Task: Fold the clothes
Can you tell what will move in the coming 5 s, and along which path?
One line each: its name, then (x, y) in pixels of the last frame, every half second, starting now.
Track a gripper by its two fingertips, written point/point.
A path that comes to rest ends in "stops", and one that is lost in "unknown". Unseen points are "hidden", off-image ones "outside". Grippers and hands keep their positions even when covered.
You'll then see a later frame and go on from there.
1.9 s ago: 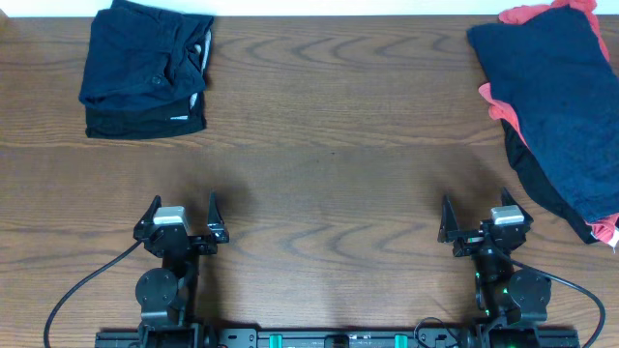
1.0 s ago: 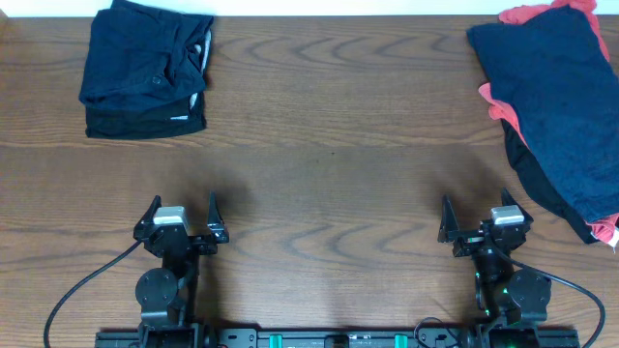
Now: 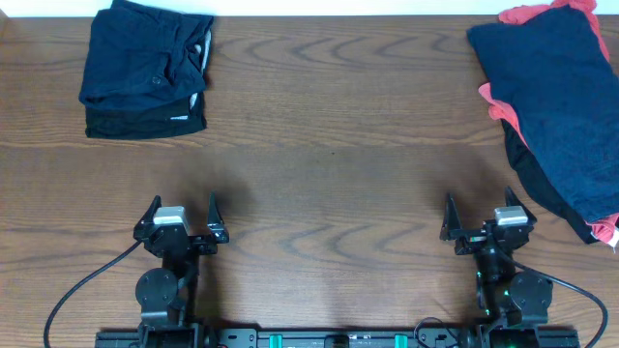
navy blue shorts: (559, 110) (559, 110) (559, 110) (559, 110) (559, 110) (559, 110) (559, 110) (559, 110) (559, 110) (556, 101) (489, 102)
robot's left gripper: (160, 197)/(212, 194) (160, 197)/(212, 194) (159, 186)/(211, 183) (170, 148)/(222, 148) (230, 110)/(275, 117) (254, 114)/(296, 122) (274, 117)/(315, 133) (277, 117)/(318, 135) (275, 117)/(317, 135) (274, 115)/(316, 133) (244, 103)/(290, 118)
robot's right gripper: (448, 193)/(503, 187) (449, 190)/(506, 181) (459, 163)/(520, 154) (440, 98)/(494, 85) (426, 89)/(472, 74) (530, 93)/(573, 108) outside outside outside outside (512, 51)/(512, 51)

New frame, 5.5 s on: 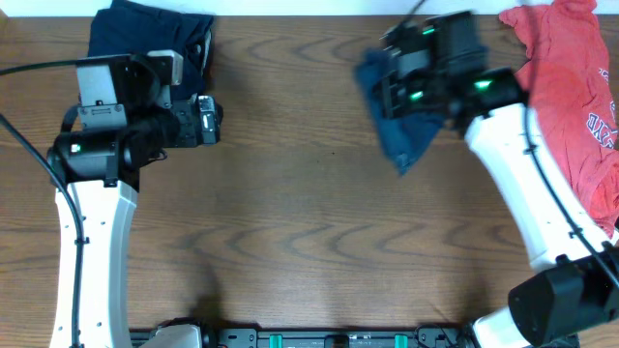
navy blue shorts: (406, 106) (391, 126) (376, 146) (376, 146) (376, 146) (381, 145) (382, 143) (405, 138) (460, 134) (495, 143) (495, 143)
robot's left gripper: (168, 111)/(220, 112) (165, 114)/(216, 114) (163, 114)/(215, 114) (163, 116)/(215, 115) (168, 120)/(217, 119) (170, 125)/(219, 123) (170, 124)/(219, 122) (170, 121)/(219, 119) stops
robot's right gripper: (365, 97)/(365, 97) (336, 159)/(348, 152) (325, 139)/(343, 127) (302, 158)/(321, 145) (304, 157)/(321, 144) (322, 156)/(322, 156) (350, 116)/(350, 116) (471, 102)/(471, 102) (580, 120)/(580, 120) (594, 118)/outside (471, 65)/(515, 70)

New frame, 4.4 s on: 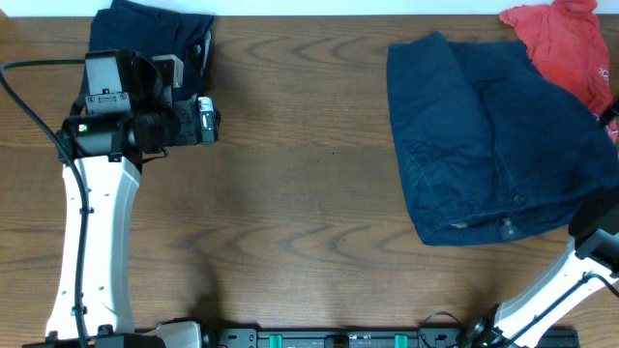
navy blue shorts: (495, 143) (495, 143) (495, 143) (495, 143) (481, 145) (454, 154) (448, 156) (448, 156) (441, 155) (428, 155) (384, 170)
robot's left gripper: (169, 118)/(218, 116) (169, 117)/(218, 115) (166, 117)/(216, 116) (166, 117)/(216, 116) (149, 119)/(202, 117) (109, 132)/(163, 122) (110, 132)/(163, 122) (118, 132)/(171, 123) stops
robot's right gripper: (602, 123)/outside (497, 66)/(542, 74) (399, 100)/(432, 99) (381, 99)/(407, 97) (321, 132)/(344, 121) (289, 189)/(309, 167) (290, 128)/(319, 104) (428, 84)/(469, 81) (435, 104)/(446, 105) (419, 103)/(419, 103) (321, 134)/(321, 134)

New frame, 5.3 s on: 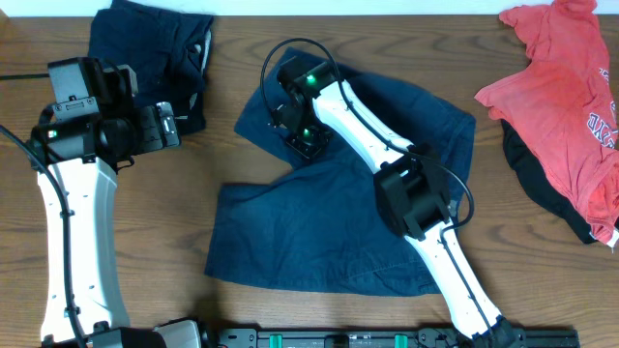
robot's left gripper: (121, 134)/(173, 125) (127, 145)/(179, 136) (185, 139)/(235, 141) (168, 158)/(225, 158) (181, 183)/(233, 182) (192, 224)/(241, 212) (202, 271)/(246, 251) (202, 283)/(237, 255) (209, 281)/(229, 255) (217, 256)/(218, 255) (217, 256)/(218, 255)
robot's right gripper: (306, 158)/(306, 158) (322, 99)/(345, 82) (367, 64)/(400, 50) (403, 85)/(453, 69) (401, 135)/(442, 131) (396, 204)/(434, 205) (393, 246)/(428, 248) (402, 260)/(429, 267) (405, 264)/(429, 273) (408, 270)/(432, 279) (413, 282)/(438, 296)

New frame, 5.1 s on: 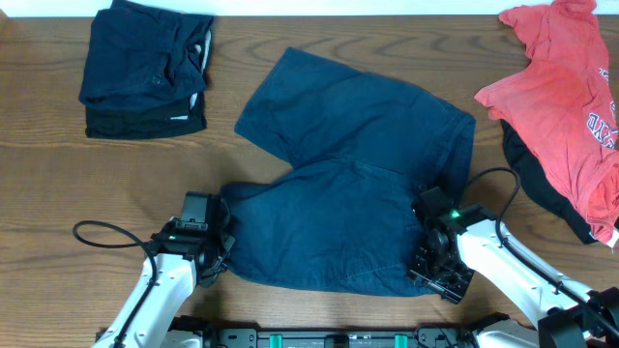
navy blue shorts: (348, 184) (348, 173) (346, 155) (346, 156) (351, 158) (359, 153) (364, 150) stops
robot's left gripper: (217, 256)/(218, 255) (217, 257)/(217, 256) (208, 231)/(209, 230) (192, 216)/(192, 216) (207, 143)/(208, 143) (248, 99)/(249, 99) (232, 94)/(272, 80) (239, 107)/(281, 103) (269, 120)/(303, 130) (293, 133)/(303, 137) (307, 134)/(310, 136)
robot's right gripper: (416, 283)/(441, 298) (427, 289)/(427, 289) (451, 227)/(451, 227) (472, 246)/(472, 246) (473, 178)/(473, 178) (477, 153)/(477, 153) (468, 135)/(492, 146) (462, 143)/(499, 157) (414, 140)/(414, 140) (403, 151)/(403, 151) (410, 152)/(410, 152)

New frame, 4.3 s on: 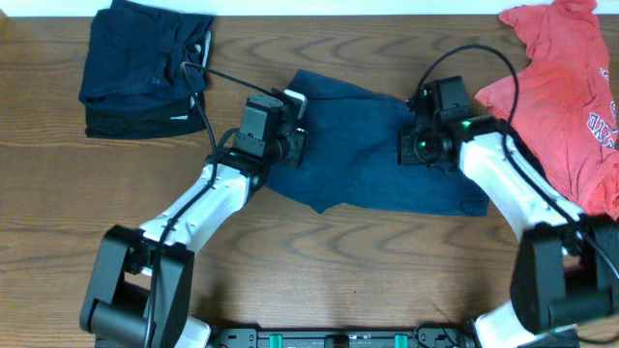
navy blue shorts: (366, 150) (366, 150) (366, 150) (366, 150) (366, 150) (366, 150) (365, 157) (365, 178) stops
robot's left gripper: (289, 127)/(304, 133) (299, 135)/(303, 136) (308, 128)/(311, 129) (296, 61)/(300, 62) (259, 86)/(272, 87) (226, 92)/(264, 97) (206, 99)/(244, 102) (205, 105)/(244, 109) (239, 142)/(266, 146) (268, 139)/(274, 140) (265, 106)/(271, 107)
robot's right gripper: (404, 150)/(404, 150) (405, 153)/(405, 153) (411, 152)/(411, 152) (412, 154)/(412, 154) (417, 143)/(420, 143) (403, 139)/(405, 139) (368, 155)/(378, 152) (361, 182)/(377, 176) (371, 137)/(391, 133) (415, 128)/(431, 129) (417, 131)/(431, 132)

